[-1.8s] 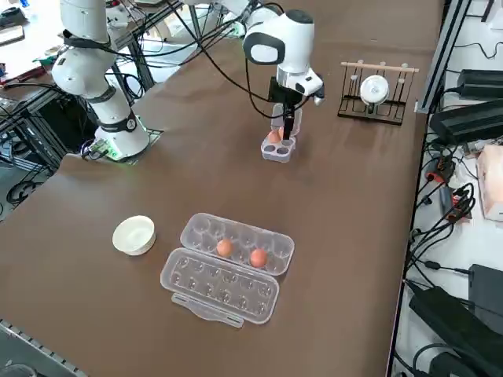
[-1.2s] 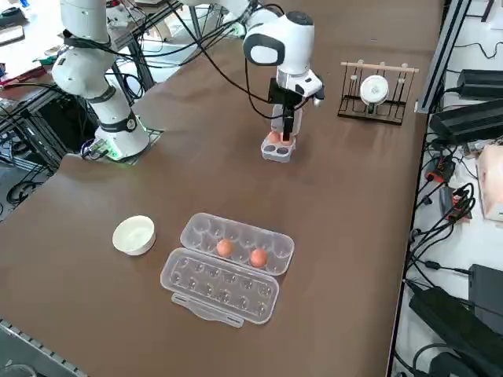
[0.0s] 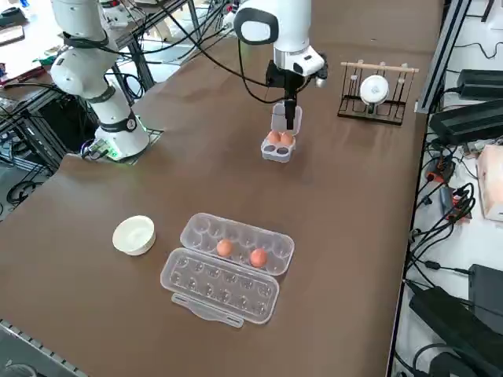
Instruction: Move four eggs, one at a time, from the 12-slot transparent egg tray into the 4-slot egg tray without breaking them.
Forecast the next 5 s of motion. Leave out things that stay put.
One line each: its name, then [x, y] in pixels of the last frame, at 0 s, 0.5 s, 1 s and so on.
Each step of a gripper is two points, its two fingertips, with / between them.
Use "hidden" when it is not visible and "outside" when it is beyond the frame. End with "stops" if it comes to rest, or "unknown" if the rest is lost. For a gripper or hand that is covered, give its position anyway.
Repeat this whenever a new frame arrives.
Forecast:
gripper: [290, 128]/[291, 111] [283, 128]/[285, 109] [264, 135]/[264, 113] [251, 145]/[246, 121] [254, 172]/[241, 149] [268, 202]/[243, 185] [277, 228]/[247, 213] [278, 244]/[248, 230] [272, 252]/[242, 238] [269, 257]/[240, 244] [272, 263]/[243, 250]

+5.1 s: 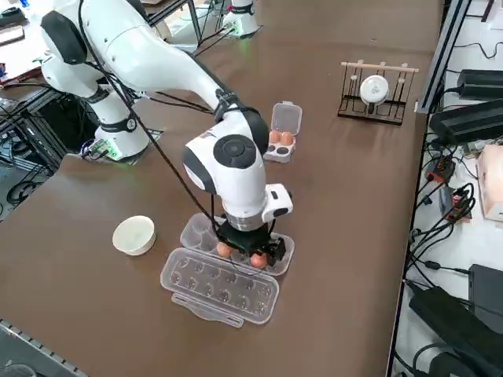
reddish-brown egg: [259, 258] [259, 258] [259, 258] [258, 259] [258, 258] [259, 245] [259, 205] [265, 171] [273, 138] [272, 133] [268, 136]
gripper: [272, 263]/[244, 251] [273, 262]/[247, 251] [271, 265]/[249, 255] [268, 265]/[250, 257] [268, 264]/[250, 256] [271, 255]/[252, 246] [269, 219]/[251, 208] [271, 162]/[258, 147] [278, 138]/[270, 124] [275, 140]/[268, 128] [271, 143]/[265, 133]

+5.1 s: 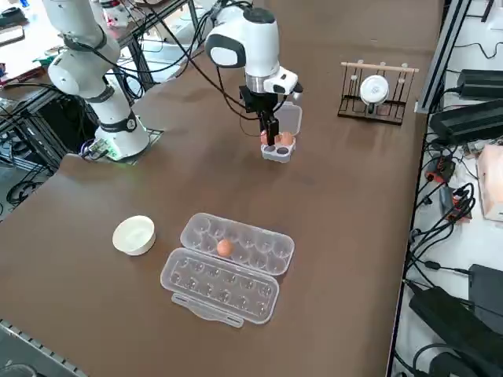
gripper: [271, 144]/[265, 133] [276, 138]/[270, 129] [276, 140]/[270, 131] [275, 144]/[269, 135] [273, 146]/[267, 136] [275, 147]/[265, 132] [275, 143]/[266, 127] [270, 153]/[256, 134] [254, 173]/[232, 156] [253, 176]/[226, 161] [242, 200]/[214, 187]

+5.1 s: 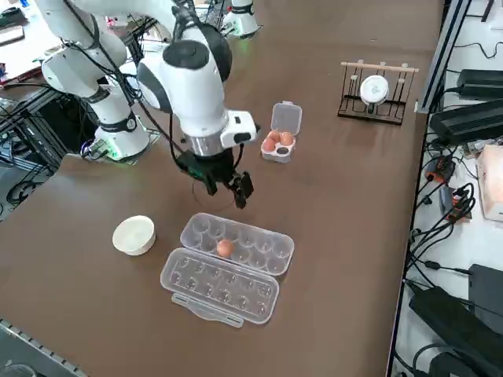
brown egg: [225, 248] [225, 248] [225, 248] [224, 248] [224, 248] [223, 248] [222, 248] [222, 247] [226, 220] [245, 182] [270, 140]
gripper: [242, 209]/[213, 195] [241, 243]/[211, 231] [245, 247]/[217, 235] [241, 250]/[214, 238] [235, 253]/[210, 242] [233, 252]/[215, 244] [233, 251]/[216, 244] [234, 250]/[218, 242] [236, 229]/[219, 220] [253, 180]/[239, 169] [275, 148]/[266, 136]

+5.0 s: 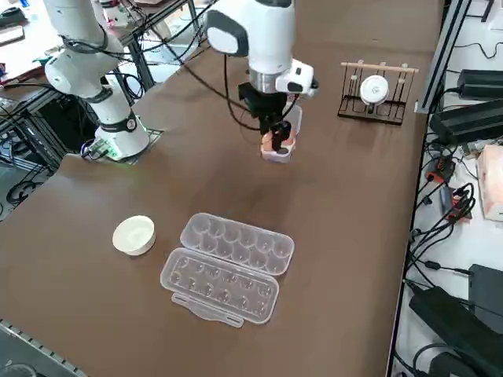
brown egg: [270, 140] [280, 123] [283, 124] [282, 131] [282, 138] [281, 140] [280, 142] [281, 144] stops
gripper: [275, 148]/[266, 136] [285, 127]/[279, 115] [288, 131]/[283, 120] [288, 138]/[284, 128] [285, 144]/[281, 133] [283, 146]/[279, 135] [282, 147]/[279, 136] [283, 151]/[277, 132] [291, 141]/[284, 123] [293, 119]/[287, 100] [287, 96]/[290, 77]

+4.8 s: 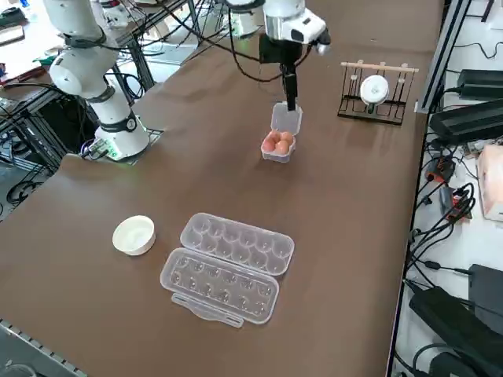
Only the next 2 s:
gripper: [291, 108]/[288, 88] [280, 85]/[286, 66] [253, 63]/[268, 45] [242, 53]/[259, 35] [242, 49]/[258, 31]

